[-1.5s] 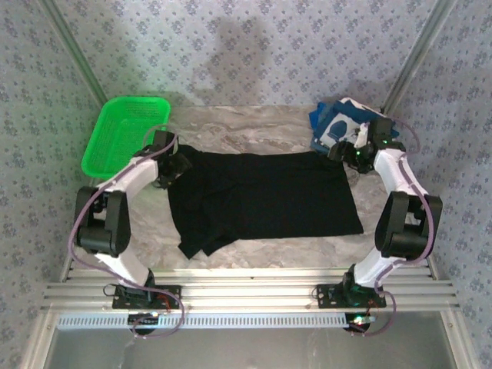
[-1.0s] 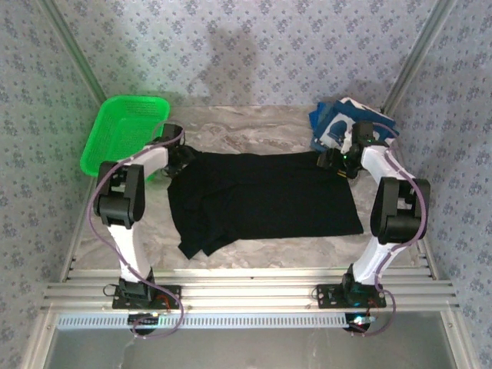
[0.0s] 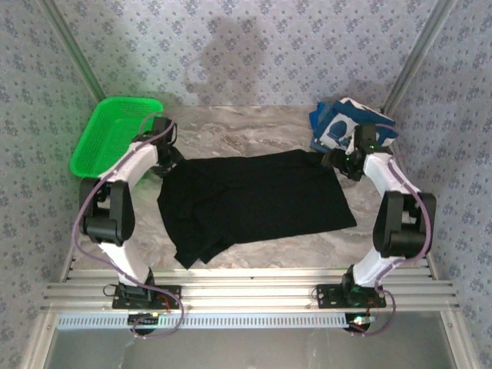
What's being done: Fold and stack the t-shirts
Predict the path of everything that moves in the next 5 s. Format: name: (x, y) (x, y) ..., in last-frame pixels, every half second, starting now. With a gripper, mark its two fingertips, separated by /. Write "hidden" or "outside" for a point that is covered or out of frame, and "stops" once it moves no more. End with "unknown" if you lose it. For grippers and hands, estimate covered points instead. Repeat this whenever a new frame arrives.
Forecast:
robot's left gripper: (165, 171)/(176, 162) (185, 171)/(200, 167) (190, 182)/(202, 180) (197, 183)/(207, 182) (207, 188)/(207, 188) (214, 202)/(215, 202) (194, 181)/(208, 182) (197, 180)/(209, 182) (200, 181)/(210, 183) (210, 184)/(211, 184) (218, 197)/(220, 197)
robot's right gripper: (327, 163)/(344, 172) (295, 165)/(315, 169) (292, 170)/(312, 175) stops

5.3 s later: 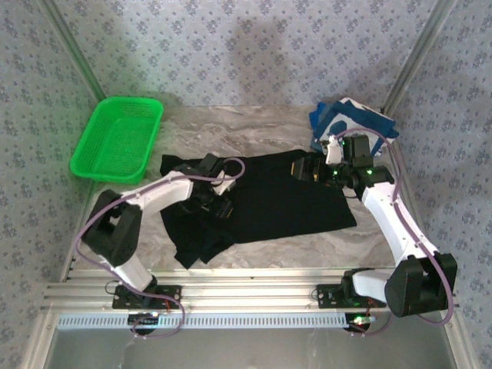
black t-shirt: (248, 201) (248, 201) (248, 201) (248, 201) (248, 201) (248, 201) (248, 201) (248, 201) (249, 198) (253, 184) (253, 185)
robot's left gripper: (217, 208)/(226, 212) (174, 216)/(189, 209) (169, 218)/(180, 207) (175, 212)/(185, 201) (183, 211)/(192, 201) (185, 208)/(193, 199) (177, 213)/(183, 204) (175, 212)/(185, 203) (177, 199)/(183, 195) (179, 177)/(190, 172) (172, 191)/(187, 180)
robot's right gripper: (293, 170)/(314, 175) (291, 170)/(311, 176) (288, 168)/(308, 174) (286, 170)/(307, 175) (286, 170)/(307, 176) (286, 171)/(307, 176) (286, 172)/(307, 177) (296, 188)/(315, 194) (314, 203)/(323, 208) (321, 200)/(332, 206) (313, 188)/(336, 200)

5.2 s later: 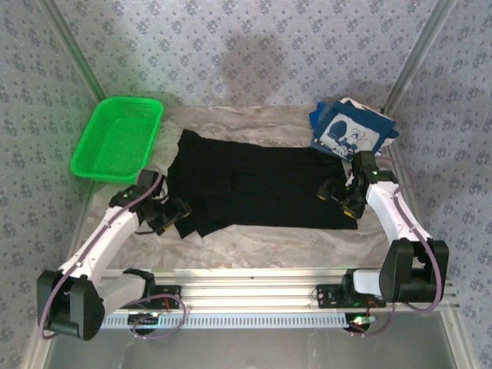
robot's left gripper: (171, 225)/(186, 213) (181, 236)/(196, 228) (182, 233)/(194, 229) (188, 228)/(188, 228) (183, 205)/(183, 205) (185, 193)/(194, 190) (162, 199)/(174, 187) (170, 194)/(178, 184) (175, 195)/(180, 189) (178, 199)/(178, 199) (169, 192)/(169, 192)
robot's right gripper: (322, 197)/(344, 210) (308, 202)/(330, 214) (290, 199)/(314, 207) (288, 200)/(311, 208) (288, 200)/(311, 207) (288, 201)/(311, 208) (288, 201)/(311, 209) (287, 202)/(311, 209) (288, 203)/(311, 210) (289, 202)/(313, 210) (323, 199)/(345, 216)

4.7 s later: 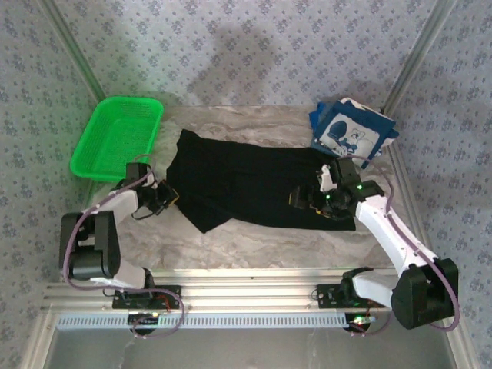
black t-shirt: (254, 184) (251, 188) (249, 193) stops
robot's left gripper: (176, 198)/(176, 198) (166, 197)/(166, 197) (167, 223)/(169, 221) (165, 234)/(169, 229) (164, 230)/(167, 227) (164, 224)/(164, 224) (158, 234)/(166, 223) (162, 243)/(171, 228) (163, 241)/(170, 228) (168, 226)/(173, 215) (167, 224)/(170, 218)
robot's right gripper: (293, 202)/(317, 210) (333, 204)/(353, 222) (334, 210)/(354, 229) (332, 210)/(352, 228) (331, 208)/(351, 226) (336, 205)/(355, 224) (343, 199)/(361, 220) (337, 198)/(355, 217) stops

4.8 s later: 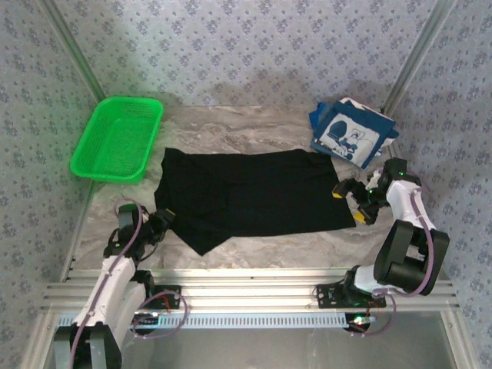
robot's left gripper: (168, 223)/(172, 215) (168, 225)/(169, 223) (162, 216)/(162, 216) (159, 220)/(159, 220) (161, 222)/(161, 222) (164, 220)/(164, 220) (166, 213)/(166, 213) (162, 193)/(162, 193) (157, 217)/(157, 217) (154, 243)/(154, 243) (157, 215)/(157, 215)
robot's right gripper: (335, 196)/(353, 215) (335, 196)/(353, 215) (334, 195)/(352, 215) (340, 202)/(360, 222) (346, 214)/(361, 229) (348, 217)/(354, 224) (351, 217)/(351, 217) (353, 210)/(353, 210) (354, 219)/(354, 219) (354, 217)/(354, 217) (354, 204)/(354, 204)

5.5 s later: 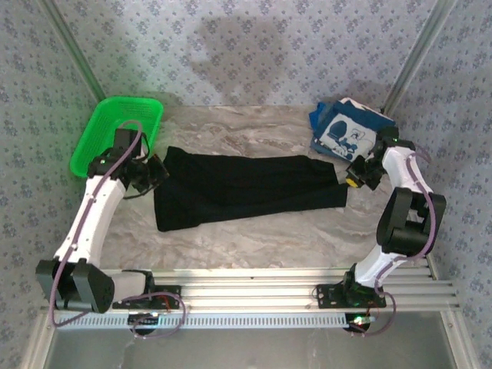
robot's left gripper: (164, 177)/(164, 177) (166, 161)/(166, 161) (167, 152)/(167, 152) (161, 149)/(161, 149) (165, 154)/(165, 154) (166, 158)/(166, 158) (169, 155)/(169, 155) (171, 147)/(171, 147) (164, 144)/(179, 130) (173, 168)/(190, 156) (180, 197)/(196, 186)
robot's right gripper: (349, 182)/(349, 182) (348, 179)/(349, 179) (348, 179)/(348, 179) (343, 173)/(343, 174) (341, 172)/(342, 172) (340, 180)/(341, 180) (337, 170)/(343, 174) (335, 160)/(344, 167) (318, 187)/(320, 189) (318, 167)/(323, 171) (306, 187)/(316, 192)

